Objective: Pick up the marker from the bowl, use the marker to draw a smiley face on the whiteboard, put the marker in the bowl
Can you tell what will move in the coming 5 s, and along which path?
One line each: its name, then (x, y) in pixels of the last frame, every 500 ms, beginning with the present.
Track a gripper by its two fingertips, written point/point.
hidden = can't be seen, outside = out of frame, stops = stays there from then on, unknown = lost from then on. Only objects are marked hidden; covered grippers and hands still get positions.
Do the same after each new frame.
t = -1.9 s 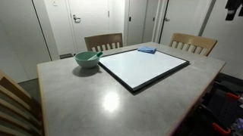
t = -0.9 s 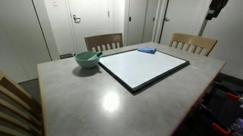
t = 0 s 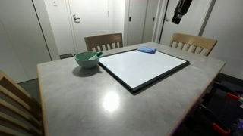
gripper: (174, 22)/(177, 23) (170, 22)/(173, 23) (167, 24)/(170, 25) (156, 28)/(160, 29) (141, 30)/(145, 33) (130, 35)/(133, 38) (120, 38)/(122, 40) (119, 38)/(121, 40) (116, 40)/(118, 43) (114, 43)/(117, 47) (112, 44)/(112, 49)

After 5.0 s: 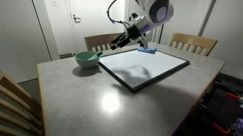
gripper: (112, 44)/(112, 49) (108, 47)/(108, 52) (99, 49)/(100, 56) (96, 51)/(97, 57) (95, 52)/(95, 58) (95, 54)/(94, 59) (94, 54)/(94, 59) (93, 53)/(93, 58) (93, 52)/(92, 56) stops

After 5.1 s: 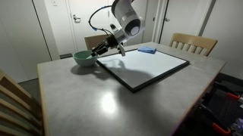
green and white marker: (91, 56) (91, 56) (91, 56) (90, 56) (87, 53) (92, 46) (100, 40) (117, 39) (130, 41) (133, 42) (127, 43)
gripper: (92, 52)/(92, 56) (93, 55)/(93, 58) (93, 55)/(93, 57) (92, 56)/(91, 57) (89, 51)/(89, 52) (93, 43)/(93, 44) (100, 35)/(100, 36) (117, 33)/(116, 34) (132, 37)/(131, 38) (136, 38)/(135, 39) (129, 39)/(128, 40)

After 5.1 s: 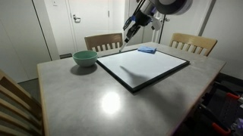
green and white marker: (125, 44) (127, 42) (129, 41) (128, 45) (127, 47) (126, 49) (126, 49) (127, 49) (128, 50) stops
gripper: (127, 41)/(126, 42) (130, 39)/(129, 40) (131, 38)/(130, 39) (130, 43)/(129, 43) (128, 45)/(127, 45) (128, 47)/(127, 48) (128, 47)/(127, 48) (128, 47)/(127, 48) (130, 48)/(129, 48) (130, 47)/(129, 48) (129, 46)/(128, 46)

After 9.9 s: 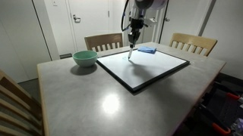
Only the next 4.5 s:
green and white marker: (131, 50) (125, 47) (126, 48) (129, 50) stops
gripper: (133, 47)/(131, 48) (128, 44)/(126, 45) (127, 44)/(126, 44) (133, 48)/(132, 48) (131, 47)/(130, 48) (131, 47)/(129, 48) stops

